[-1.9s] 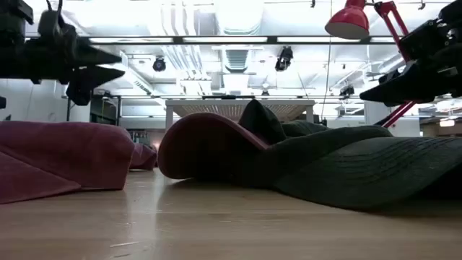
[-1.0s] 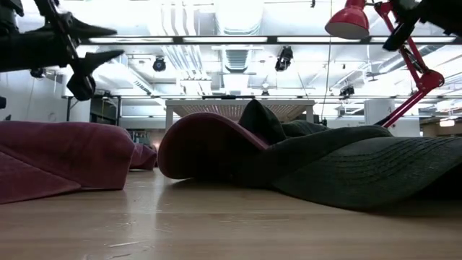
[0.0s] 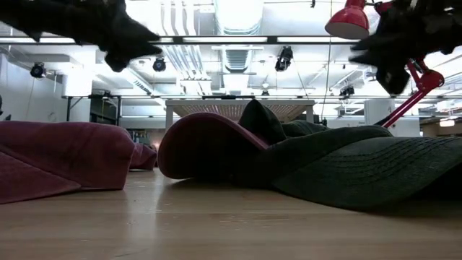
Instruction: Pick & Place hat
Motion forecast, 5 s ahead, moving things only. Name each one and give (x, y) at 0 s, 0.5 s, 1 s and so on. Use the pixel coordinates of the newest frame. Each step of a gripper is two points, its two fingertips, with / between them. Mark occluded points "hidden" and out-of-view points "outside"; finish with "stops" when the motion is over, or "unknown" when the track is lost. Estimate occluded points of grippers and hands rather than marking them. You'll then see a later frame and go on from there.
dark green baseball cap: (352, 168) (352, 168) (352, 168) (351, 167) (349, 166) (347, 166) (345, 165) (343, 165) (344, 159) (347, 150) (341, 88)
maroon baseball cap: (222, 148) (222, 148) (222, 148) (221, 147) (219, 146) (218, 145) (217, 146) (216, 147) (218, 148) (222, 150) (229, 134)
robot's left gripper: (163, 48)/(162, 37) (178, 50)/(179, 40) (180, 45)/(180, 34) (180, 46)/(178, 35) (178, 47)/(176, 36) (178, 48)/(176, 37) (176, 48)/(173, 35) (172, 49)/(169, 37) (172, 49)/(169, 36) (172, 49)/(169, 36) (175, 41)/(171, 27)
robot's right gripper: (351, 57)/(350, 65) (366, 95)/(365, 107) (375, 117)/(366, 136) (451, 80)/(399, 93) outside outside/(442, 152) outside/(440, 129) outside/(422, 127) (404, 164)/(381, 133) (411, 157)/(409, 156) (403, 22)/(403, 22)

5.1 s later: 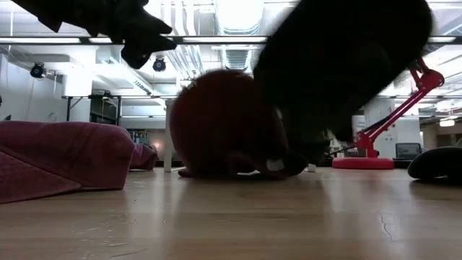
maroon baseball cap: (231, 128) (222, 161) stops
crumpled dark green baseball cap: (285, 134) (280, 149) stops
robot's left gripper: (176, 36)/(173, 22) outside outside outside outside outside outside outside outside outside outside

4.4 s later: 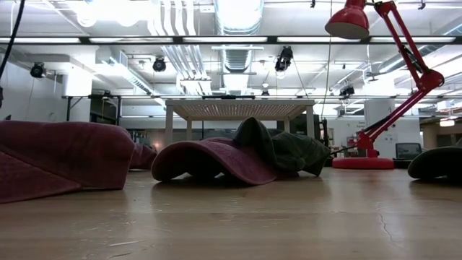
dark green baseball cap: hidden hidden hidden hidden hidden hidden hidden hidden hidden (215, 14) (218, 38)
robot's right gripper: outside outside outside outside outside outside outside outside outside (244, 11)/(244, 11) (244, 34)/(245, 34)

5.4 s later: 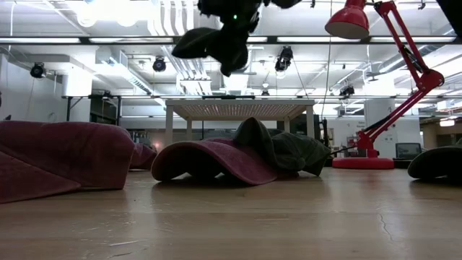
dark green baseball cap: (212, 49) (210, 56) (208, 64) (208, 68) (215, 79) (215, 80) (212, 80) stops
robot's left gripper: outside outside outside outside outside outside (158, 27)/(164, 27) (165, 73)/(172, 74) (173, 85)/(180, 85) (174, 89)/(181, 89) (174, 89)/(181, 89)
robot's right gripper: (238, 43)/(239, 42) (233, 56)/(233, 56) (233, 57)/(234, 57) (234, 60)/(234, 59) (237, 65)/(239, 59) (232, 64)/(234, 59) (228, 65)/(230, 61) (230, 73)/(231, 68) (220, 77)/(221, 72) (216, 79)/(216, 75) (220, 75)/(221, 71)

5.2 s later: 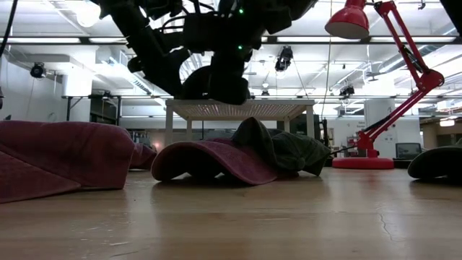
robot's left gripper: (174, 89)/(181, 89) (174, 89)/(181, 89) (173, 89)/(181, 89) (172, 89)/(179, 90) (170, 88)/(177, 90) (157, 70)/(164, 70) (144, 26)/(152, 21) outside outside outside outside
robot's right gripper: (218, 71)/(219, 67) (217, 71)/(218, 67) (217, 71)/(219, 62) (214, 78)/(215, 68) (221, 73)/(222, 61) (224, 63)/(227, 51) (207, 44)/(215, 41) (150, 22)/(156, 31) outside outside outside

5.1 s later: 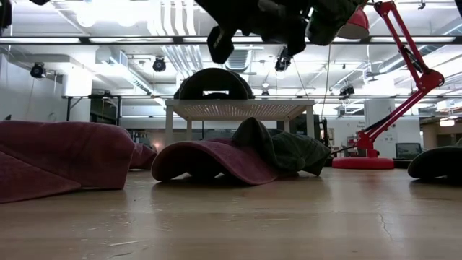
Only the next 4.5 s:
robot's left gripper: outside outside outside outside outside (111, 12)/(112, 5) (94, 29)/(87, 19) (17, 62)/outside outside outside
robot's right gripper: outside (191, 14)/(190, 15) (189, 25)/(189, 26) (188, 21)/(188, 22) outside outside outside outside outside/(179, 2) (146, 118)/(167, 105)

